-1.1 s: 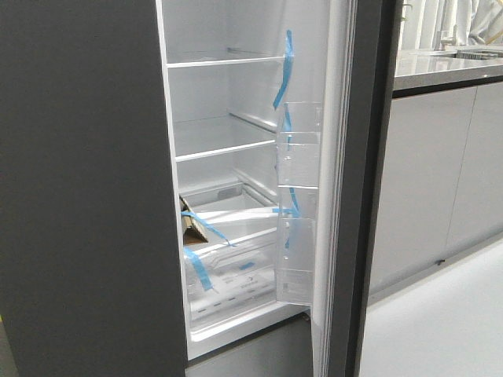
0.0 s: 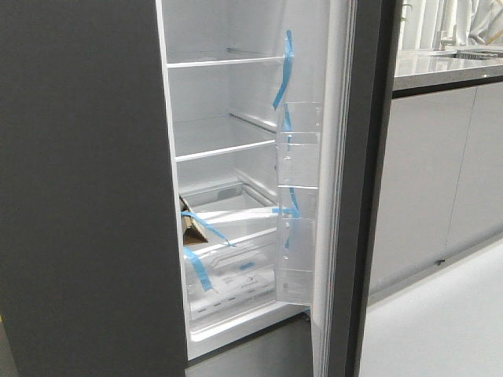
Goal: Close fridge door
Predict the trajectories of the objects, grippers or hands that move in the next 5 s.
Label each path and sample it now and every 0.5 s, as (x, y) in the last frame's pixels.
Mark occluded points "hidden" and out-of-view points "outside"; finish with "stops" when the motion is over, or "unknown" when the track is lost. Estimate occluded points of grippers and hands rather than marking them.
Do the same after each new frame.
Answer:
dark gray fridge door: (343, 181) (306, 185) (268, 189) (235, 192) (235, 192) (292, 192) (355, 194) (392, 202) (399, 204) stops

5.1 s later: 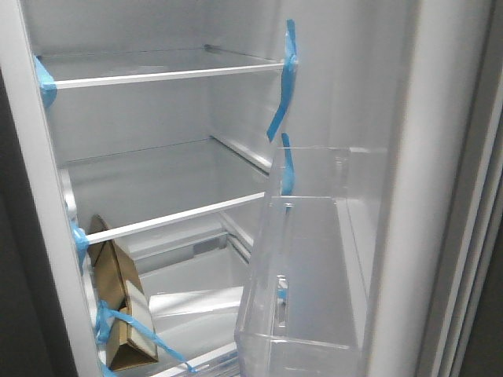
dark gray fridge door: (399, 204) (396, 204) (366, 196) (325, 192) (284, 189) (243, 186) (218, 184) stops

